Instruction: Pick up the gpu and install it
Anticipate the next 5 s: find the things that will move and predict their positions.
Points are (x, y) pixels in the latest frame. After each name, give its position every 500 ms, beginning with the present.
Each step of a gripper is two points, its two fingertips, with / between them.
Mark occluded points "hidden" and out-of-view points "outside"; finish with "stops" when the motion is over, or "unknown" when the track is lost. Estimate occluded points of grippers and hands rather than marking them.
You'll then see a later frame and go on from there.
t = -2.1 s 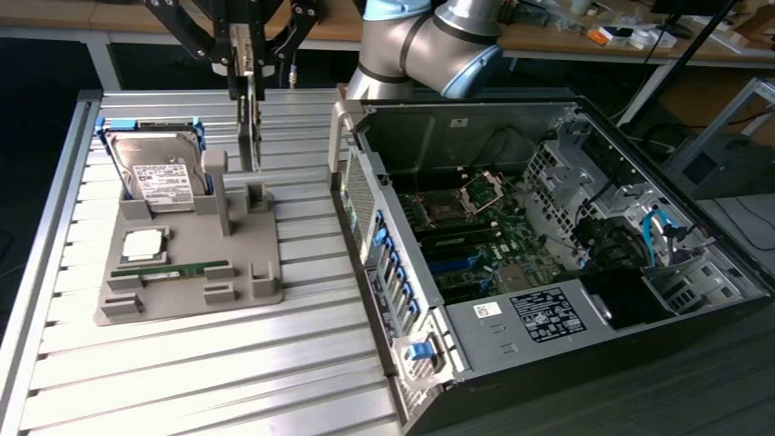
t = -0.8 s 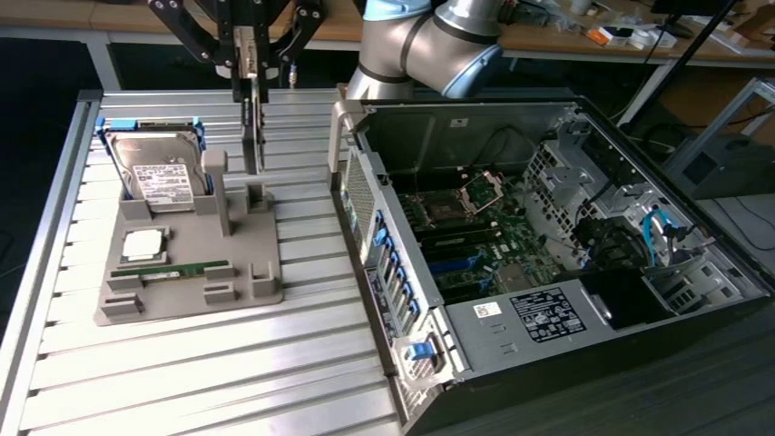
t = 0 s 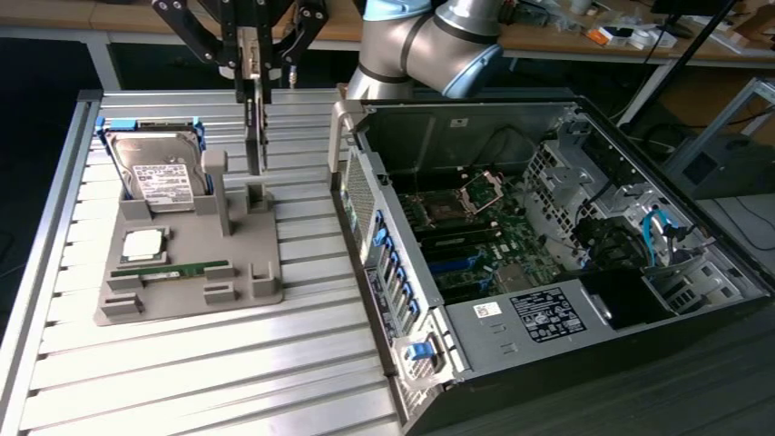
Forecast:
graphics card: (253, 109) (255, 109) (257, 110) (259, 110) (260, 110) (261, 110) (264, 110) (266, 110) stops
gripper: (269, 100)/(251, 100) (271, 100)/(253, 100) (272, 101)/(255, 100) (274, 101)/(256, 101) (275, 101)/(257, 101) (277, 101)/(259, 101) (279, 101)/(261, 101) (280, 101)/(262, 101) stops

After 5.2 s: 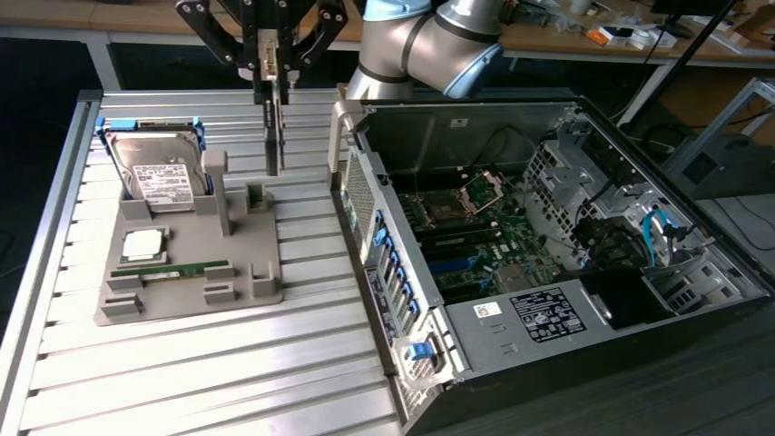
graphics card: (272, 110) (275, 110) (277, 110) (279, 110) (281, 110) (284, 110) (286, 110) (289, 110) (292, 110) (296, 110) (301, 110)
gripper: (286, 101)/(268, 101) (288, 101)/(270, 101) (290, 101)/(272, 101) (293, 101)/(275, 101) (294, 101)/(277, 101) (297, 101)/(279, 101) (299, 101)/(281, 101) (301, 101)/(284, 101) (304, 101)/(287, 101) (307, 101)/(290, 101) (311, 101)/(294, 100)

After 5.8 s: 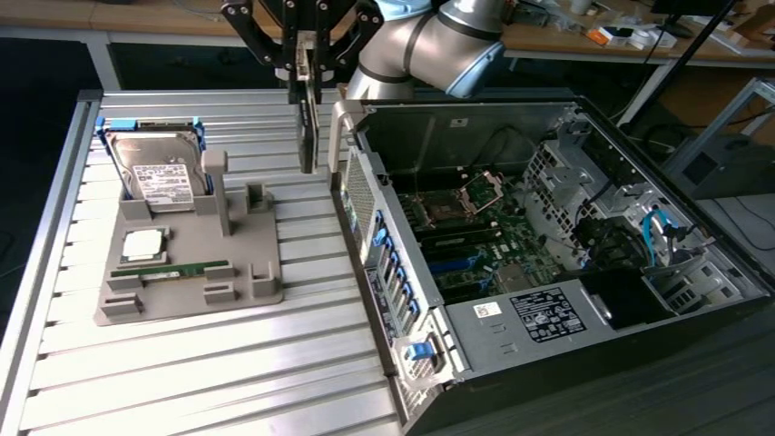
graphics card: (308, 110) (312, 110) (325, 110) (333, 110) (338, 110) (340, 110) (342, 110) (345, 110) (348, 110) stops
gripper: (317, 100)/(301, 100) (322, 100)/(305, 100) (330, 100)/(314, 100) (343, 100)/(327, 100) (347, 100)/(331, 100) (350, 100)/(333, 100) (351, 100)/(335, 100) (354, 100)/(338, 100) (358, 100)/(342, 100) stops

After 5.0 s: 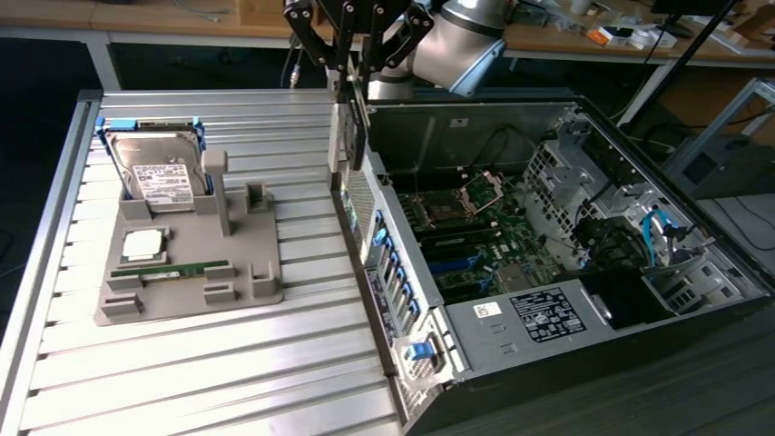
graphics card: (354, 110) (357, 109) (359, 109) (361, 109) (363, 109) (365, 109) (368, 109) (371, 110) (374, 110) stops
gripper: (363, 100)/(347, 100) (365, 100)/(349, 99) (367, 100)/(352, 99) (370, 100)/(354, 99) (372, 100)/(356, 99) (374, 100)/(358, 99) (376, 100)/(360, 99) (378, 100)/(362, 99) (380, 100)/(365, 99) stops

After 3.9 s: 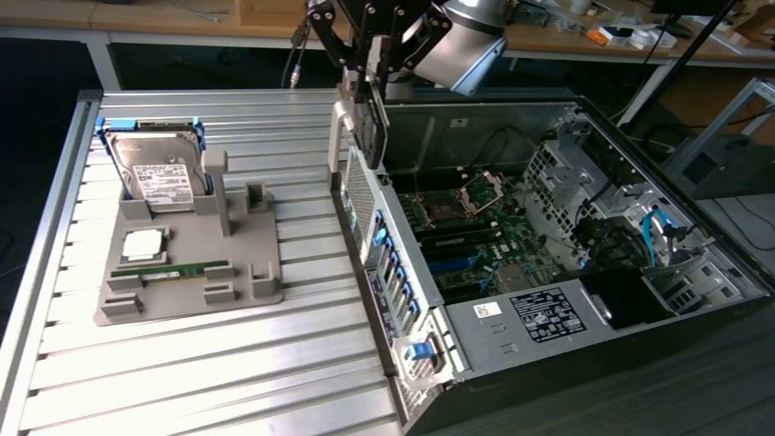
graphics card: (373, 110) (375, 110) (378, 111) (380, 111) (383, 111) (385, 111) (387, 111) (389, 111) (391, 111) stops
gripper: (380, 100)/(364, 99) (383, 100)/(367, 99) (385, 100)/(370, 99) (387, 100)/(372, 99) (389, 100)/(374, 99) (391, 100)/(376, 99) (393, 100)/(378, 99) (395, 100)/(380, 99) (397, 99)/(382, 99) stops

